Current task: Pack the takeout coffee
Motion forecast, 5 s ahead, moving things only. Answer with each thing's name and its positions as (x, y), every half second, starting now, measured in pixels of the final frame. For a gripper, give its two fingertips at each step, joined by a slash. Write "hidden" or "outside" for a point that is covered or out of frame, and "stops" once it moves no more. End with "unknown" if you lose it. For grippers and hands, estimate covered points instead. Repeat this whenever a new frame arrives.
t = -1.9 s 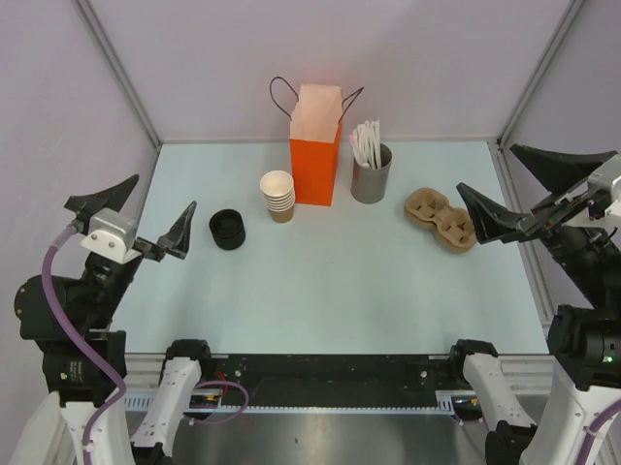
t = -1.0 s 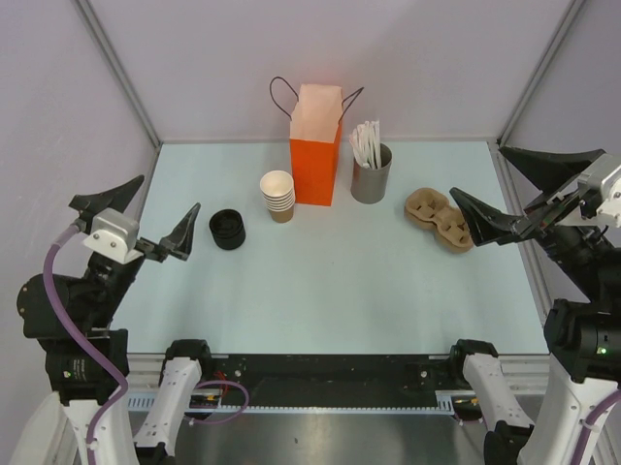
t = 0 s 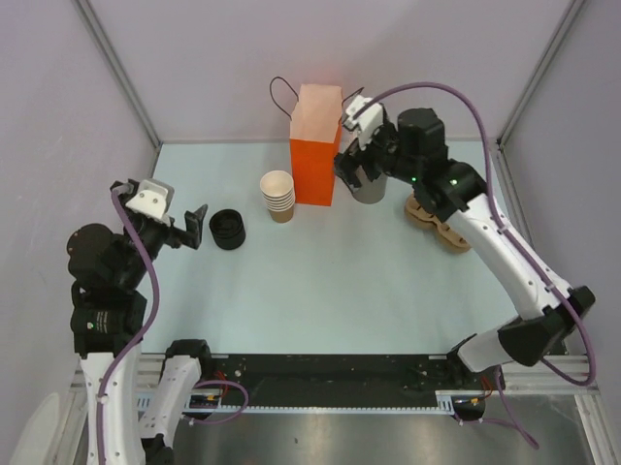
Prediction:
orange paper bag: (314, 148) (314, 148) (314, 148) (315, 148) (317, 148) (318, 161) (319, 177) (317, 204) (308, 223) (306, 229) (306, 229)
robot's left gripper: (162, 185)/(205, 203) (167, 212)/(208, 229) (165, 216)/(205, 230) (165, 216)/(205, 229) (165, 217)/(204, 230) (166, 217)/(206, 230) (168, 218)/(207, 232) (168, 219)/(207, 233) (169, 222)/(209, 236) (171, 223)/(211, 238) (175, 223)/(213, 239)
robot's right gripper: (335, 168)/(360, 136) (317, 147)/(337, 113) (321, 159)/(332, 128) (317, 158)/(325, 134) (321, 150)/(322, 145) (322, 159)/(322, 159) (318, 179)/(318, 179) (313, 218)/(313, 218) (301, 249)/(301, 221) (334, 202)/(356, 160) (416, 163)/(453, 162)

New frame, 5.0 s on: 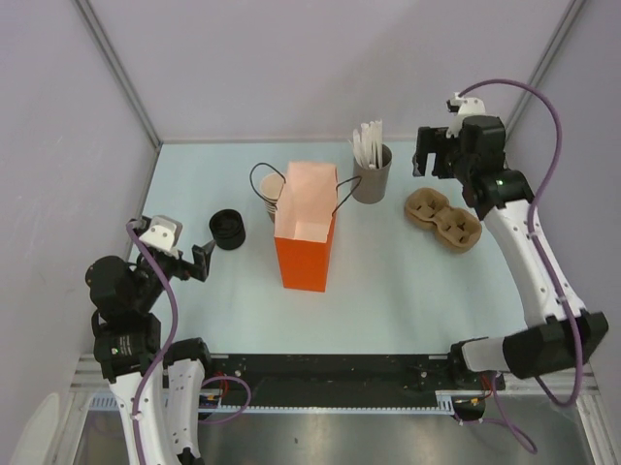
single brown pulp cup carrier: (443, 219) (443, 219) (443, 219) (443, 219) (439, 218) (430, 198) (425, 189) stops
brown pulp cup carrier stack: (442, 222) (442, 222) (442, 222) (442, 222) (439, 221) (429, 201) (425, 192) stops
robot's right gripper: (414, 158)/(452, 156) (435, 190)/(466, 200) (437, 209)/(466, 220) (428, 211)/(455, 218) (432, 215)/(446, 217) (428, 202)/(439, 201) (416, 178)/(432, 173) (417, 192)/(434, 186) (423, 190)/(433, 187) (423, 184)/(434, 180) (423, 184)/(437, 180)

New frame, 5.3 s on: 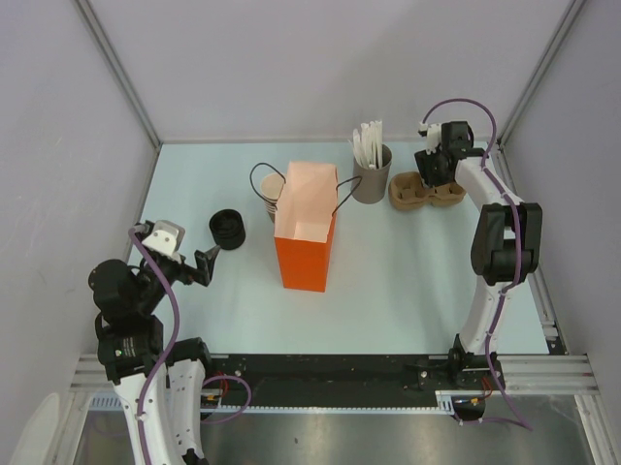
single brown pulp cup carrier: (427, 189) (427, 189) (427, 189) (427, 188) (428, 185) (433, 177) (442, 171) (447, 176) (448, 181) stops
robot's right gripper: (424, 185)/(439, 181) (424, 185)/(436, 182) (426, 188)/(434, 185) (428, 187)/(431, 186) (429, 184)/(431, 183) (432, 173)/(434, 172) (452, 167)/(454, 166) (449, 176)/(451, 175) (445, 179)/(454, 178) (441, 183)/(456, 180) (440, 189)/(453, 186)

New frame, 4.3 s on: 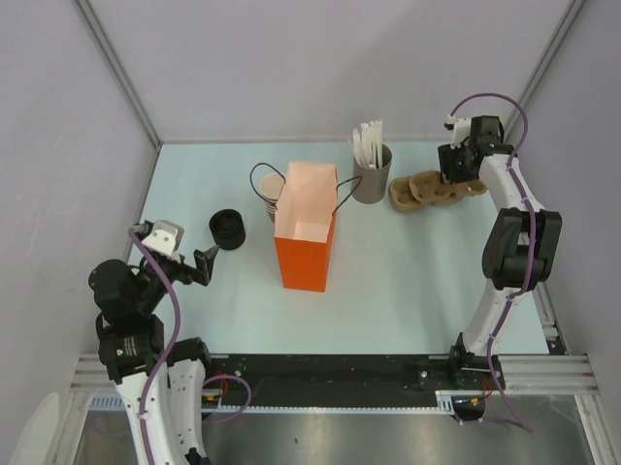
single brown pulp cup carrier: (448, 185) (448, 185) (447, 186) (447, 186) (448, 184) (453, 147) (410, 138) (348, 145) (319, 163) (312, 189) (309, 205)
robot's left gripper: (179, 228)/(217, 244) (179, 228)/(216, 244) (179, 228)/(216, 244) (179, 228)/(216, 244) (179, 228)/(216, 243) (179, 228)/(216, 243) (169, 216)/(208, 234) (176, 215)/(212, 234) (185, 211)/(219, 230) (204, 199)/(235, 221) (223, 183)/(252, 205)
robot's right gripper: (442, 181)/(456, 178) (440, 189)/(454, 186) (440, 190)/(453, 187) (440, 192)/(452, 189) (442, 191)/(450, 189) (449, 155)/(459, 152) (409, 138)/(420, 130) (343, 153)/(352, 141) (316, 171)/(323, 159) (317, 198)/(321, 186) (311, 216)/(314, 204)

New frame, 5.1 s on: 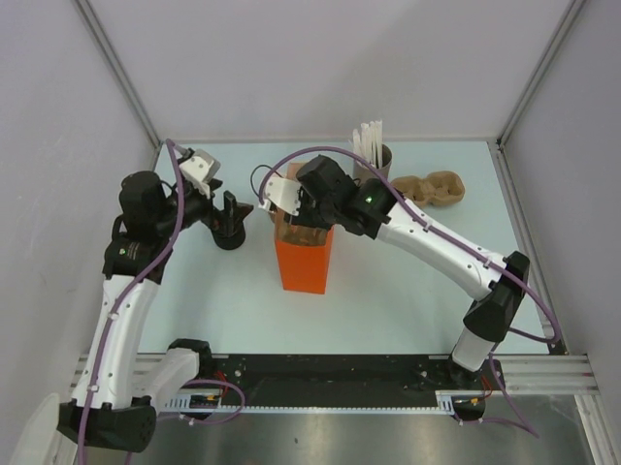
single brown pulp cup carrier: (309, 206) (309, 210) (309, 213) (309, 217) (310, 219) (310, 219) (310, 222) (310, 224) (308, 236) (308, 244) (308, 248)
robot's left gripper: (224, 183)/(253, 205) (235, 173)/(262, 195) (239, 169)/(267, 189) (245, 169)/(263, 183) (246, 169)/(262, 181) (246, 169)/(260, 179) (247, 168)/(260, 177) (246, 170)/(256, 176) (245, 169)/(257, 176) stops
robot's right gripper: (311, 216)/(313, 204) (311, 220)/(313, 208) (310, 225)/(312, 213) (312, 224)/(314, 213) (311, 228)/(313, 218) (314, 228)/(316, 218) (312, 231)/(315, 222) (313, 232)/(315, 223) (313, 236)/(316, 224) (309, 233)/(313, 213) (302, 201)/(311, 165)

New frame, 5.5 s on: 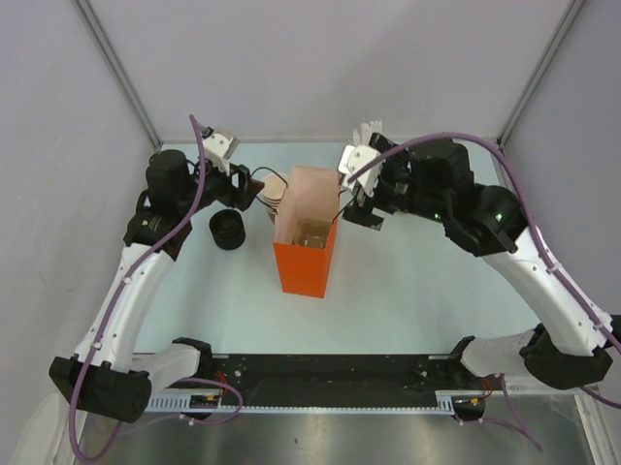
orange paper bag: (306, 233) (306, 233) (305, 233) (302, 234) (302, 234) (302, 234) (301, 234) (300, 229) (304, 213) (312, 211) (317, 214)
single brown pulp cup carrier: (308, 248) (308, 248) (308, 248) (303, 248) (302, 248) (302, 248) (302, 248) (300, 243) (302, 227) (308, 222) (309, 220)
robot's left gripper: (242, 168)/(264, 183) (240, 169)/(263, 185) (246, 165)/(265, 177) (252, 161)/(255, 162) (245, 157)/(263, 169) (242, 155)/(265, 171) (248, 163)/(264, 175) (260, 168)/(260, 168) (278, 134)/(278, 134) (285, 150)/(285, 150) (299, 149)/(299, 149)
robot's right gripper: (348, 203)/(364, 158) (361, 201)/(373, 162) (355, 198)/(361, 174) (353, 188)/(353, 188) (352, 198)/(355, 182) (350, 202)/(355, 176) (348, 200)/(351, 183) (345, 195)/(345, 195) (347, 176)/(347, 176) (352, 192)/(352, 192) (370, 238)/(370, 238)

